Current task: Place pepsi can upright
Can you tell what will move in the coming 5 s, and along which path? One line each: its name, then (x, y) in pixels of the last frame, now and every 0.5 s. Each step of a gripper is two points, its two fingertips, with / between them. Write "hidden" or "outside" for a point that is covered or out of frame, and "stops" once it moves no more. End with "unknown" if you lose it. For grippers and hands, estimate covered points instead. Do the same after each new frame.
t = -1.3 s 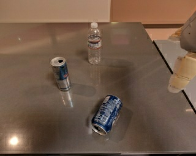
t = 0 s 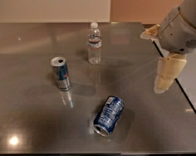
blue Pepsi can: (109, 116) (108, 115) (107, 115) (108, 116) (106, 115) (108, 116) (108, 115) (108, 114) (114, 106) (124, 87) (132, 73)
robot gripper: (141, 37)/(157, 92) (119, 43)/(147, 99) (99, 57)/(141, 111) (86, 75)/(134, 122) (78, 90)/(131, 131) (77, 99)/(131, 137) (81, 110)/(124, 138) (89, 112)/(117, 132) (99, 105)/(118, 122) (110, 79)/(125, 100) (121, 61)/(131, 83)

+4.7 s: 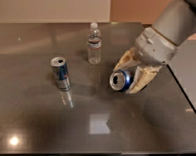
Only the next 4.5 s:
blue Pepsi can: (127, 81) (132, 72) (131, 70) (130, 73) (129, 77) (129, 80) (128, 82) (128, 84) (128, 85) (128, 86)
robot gripper: (114, 71)/(128, 92) (122, 59)/(130, 82) (128, 54)/(129, 78) (128, 57)/(128, 79) (128, 61)/(127, 81) (128, 65)/(126, 84) (128, 68)/(126, 86) (128, 70)/(125, 87) (128, 72)/(126, 89) (126, 66)/(137, 102)

